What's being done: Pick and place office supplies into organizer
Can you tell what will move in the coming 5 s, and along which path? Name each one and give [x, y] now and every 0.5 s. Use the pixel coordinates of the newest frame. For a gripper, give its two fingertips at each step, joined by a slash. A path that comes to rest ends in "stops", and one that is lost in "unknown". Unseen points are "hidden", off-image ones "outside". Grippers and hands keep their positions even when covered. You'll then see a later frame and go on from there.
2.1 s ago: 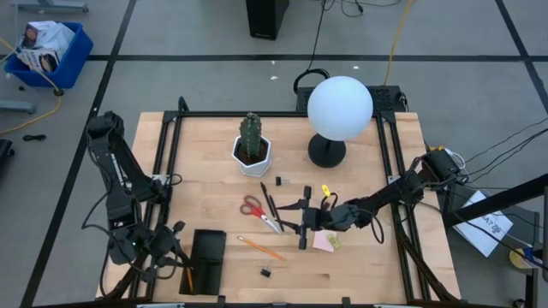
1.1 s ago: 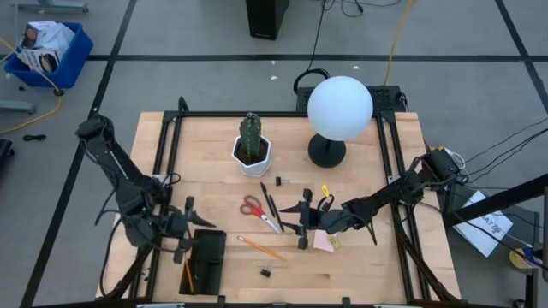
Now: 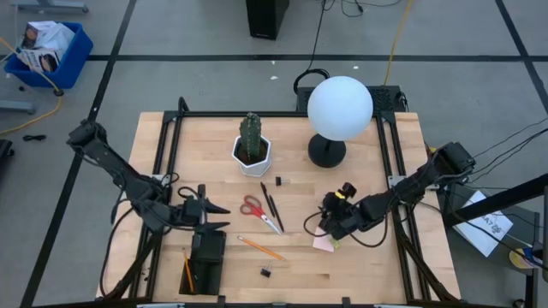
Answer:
black binder clip: hidden [327, 208] [323, 209] [321, 212] [313, 219] [302, 227] [276, 247] [252, 262] [241, 264] [233, 262] [227, 266]
robot's left gripper: [231, 213]/[231, 224] [235, 218]/[234, 229] [235, 218]/[234, 229] [235, 218]/[234, 229] [235, 218]/[234, 229] [235, 215]/[234, 226] [229, 204]/[229, 215] [228, 201]/[228, 212] stops
robot's right gripper: [317, 206]/[324, 196] [320, 208]/[327, 197] [320, 215]/[324, 203] [319, 218]/[321, 209] [309, 223]/[311, 214] [300, 232]/[300, 222] [272, 255]/[271, 246] [247, 267]/[246, 258] [236, 269]/[235, 259] [230, 266]/[229, 256] [225, 270]/[224, 260]

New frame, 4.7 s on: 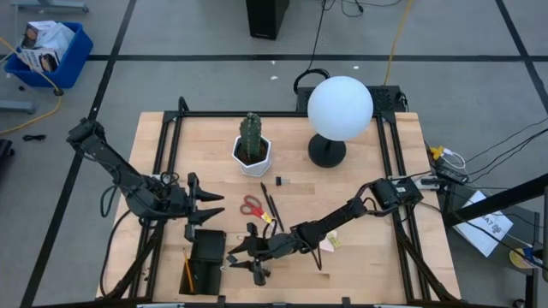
black binder clip: [230, 260] [224, 270] [220, 272] [217, 271] [221, 264] [225, 254] [226, 247] [226, 242] [226, 237] stops
robot's left gripper: [225, 198]/[225, 209] [225, 200]/[225, 210] [225, 200]/[225, 211] [225, 200]/[225, 210] [226, 213]/[225, 222] [228, 224]/[226, 232] [223, 232]/[222, 240] [223, 232]/[222, 240] [223, 232]/[221, 240] [225, 230]/[224, 238] [227, 235]/[225, 244]
robot's right gripper: [229, 265]/[228, 254] [222, 274]/[221, 264] [219, 275]/[218, 265] [217, 275]/[216, 265] [222, 266]/[222, 256] [226, 251]/[227, 241] [231, 250]/[233, 241] [231, 238]/[233, 230] [229, 236]/[231, 228] stops

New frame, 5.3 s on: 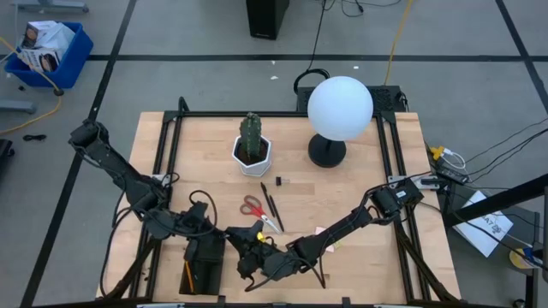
black binder clip: [226, 234] [228, 234] [231, 238] [232, 238] [232, 240] [231, 253] [227, 267] hidden hidden hidden hidden
robot's left gripper: [226, 237]/[225, 241] [226, 238]/[226, 239] [223, 243]/[223, 243] [225, 240]/[225, 240] [225, 242]/[225, 243] [224, 258]/[224, 258] [214, 268]/[214, 268] [208, 268]/[208, 269] [207, 270]/[207, 270] [208, 274]/[208, 275] [206, 274]/[207, 279]
robot's right gripper: [228, 234]/[229, 227] [233, 233]/[234, 225] [248, 243]/[251, 236] [270, 244]/[271, 233] [306, 218]/[306, 209] stops

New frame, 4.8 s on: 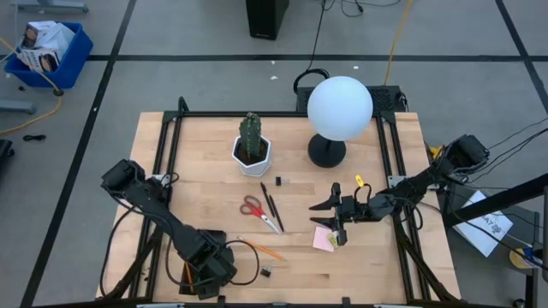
pink sticky note pad: [325, 240] [325, 240] [325, 240] [325, 240] [325, 240] [325, 240] [329, 234] [334, 228] stops
robot's left gripper: [206, 275]/[206, 278] [211, 270]/[212, 274] [234, 252]/[234, 255] [265, 250]/[265, 253] [266, 245]/[266, 248] [262, 251]/[261, 254] stops
robot's right gripper: [310, 217]/[309, 208] [309, 218]/[309, 209] [309, 219]/[309, 212] [315, 229]/[316, 223] [329, 246]/[331, 240] [331, 249]/[335, 243] [333, 248]/[337, 242] [337, 243]/[341, 237] [339, 238]/[344, 232] stops

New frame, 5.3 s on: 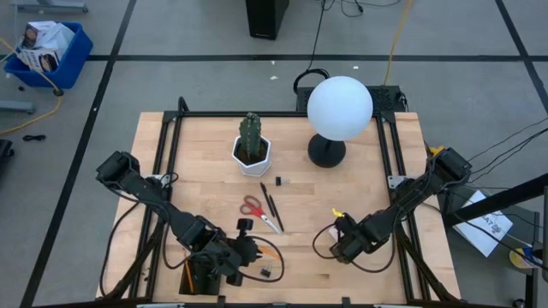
robot's left gripper: [263, 253]/[262, 256] [261, 253]/[260, 256] [262, 253]/[261, 256] [262, 253]/[261, 256] [263, 251]/[262, 254] [274, 234]/[274, 236] [280, 226]/[280, 228] [287, 227]/[288, 232] [291, 224]/[292, 235] [297, 227]/[298, 234] [299, 227]/[299, 233]
robot's right gripper: [344, 243]/[350, 239] [347, 240]/[353, 237] [344, 240]/[350, 238] [346, 240]/[349, 239] [343, 240]/[344, 240] [329, 231]/[330, 231] [308, 224]/[308, 223] [301, 226]/[301, 225] [302, 230]/[302, 229] [296, 228]/[296, 227] [296, 229]/[296, 228]

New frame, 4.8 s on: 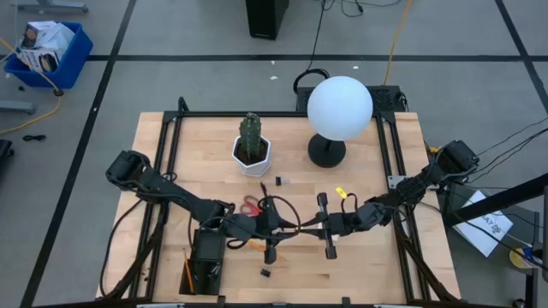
yellow-green eraser: [301, 228] [296, 229] [296, 229] [293, 236] [278, 253] [247, 264] [229, 271] hidden hidden hidden hidden
robot's left gripper: [298, 227]/[298, 233] [298, 227]/[298, 233] [298, 230]/[298, 232] [295, 239]/[295, 240] [276, 251]/[276, 252] [247, 262]/[247, 263] [217, 280]/[217, 281] [210, 279]/[211, 280] [213, 274]/[215, 275] [207, 284]/[208, 284] [204, 284]/[206, 284]
robot's right gripper: [297, 229]/[296, 228] [294, 231]/[293, 230] [294, 232]/[294, 231] [296, 237]/[295, 234] [303, 250]/[302, 246] [303, 251]/[302, 247] [302, 250]/[301, 246] [302, 249]/[301, 245] [303, 249]/[302, 246] [309, 260]/[307, 256] [319, 257]/[317, 254]

